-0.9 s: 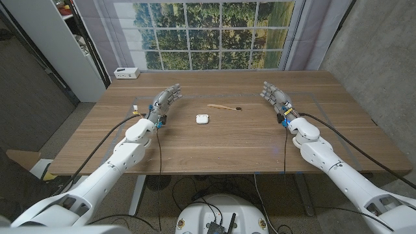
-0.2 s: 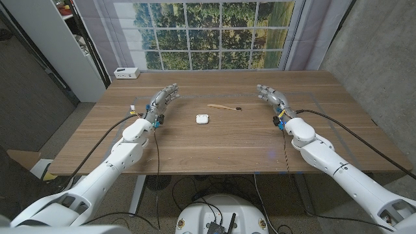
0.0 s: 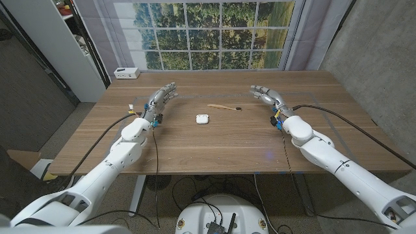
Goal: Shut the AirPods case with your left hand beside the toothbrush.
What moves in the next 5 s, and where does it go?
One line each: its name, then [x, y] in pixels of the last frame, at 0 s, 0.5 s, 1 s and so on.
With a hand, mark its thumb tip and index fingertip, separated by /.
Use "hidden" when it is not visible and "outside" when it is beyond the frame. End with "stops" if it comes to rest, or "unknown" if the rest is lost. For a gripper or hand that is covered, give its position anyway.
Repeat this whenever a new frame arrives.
left robot hand: [177, 94]/[174, 83] [175, 93]/[172, 81] [177, 96]/[177, 84] [179, 97]/[181, 88] [185, 100]/[187, 93] [192, 107]/[193, 100] [195, 113]/[197, 106] [196, 115]/[199, 110] [198, 118]/[202, 112] [198, 118]/[202, 113] [198, 116]/[200, 109]
right robot hand: [254, 97]/[251, 86] [243, 100]/[240, 92] [236, 105]/[235, 96] [233, 106]/[232, 96] [232, 106]/[231, 95] [234, 104]/[234, 92] [236, 102]/[236, 91] [239, 102]/[239, 91] [242, 102]/[242, 91] [244, 102]/[244, 91] [246, 102]/[246, 91]

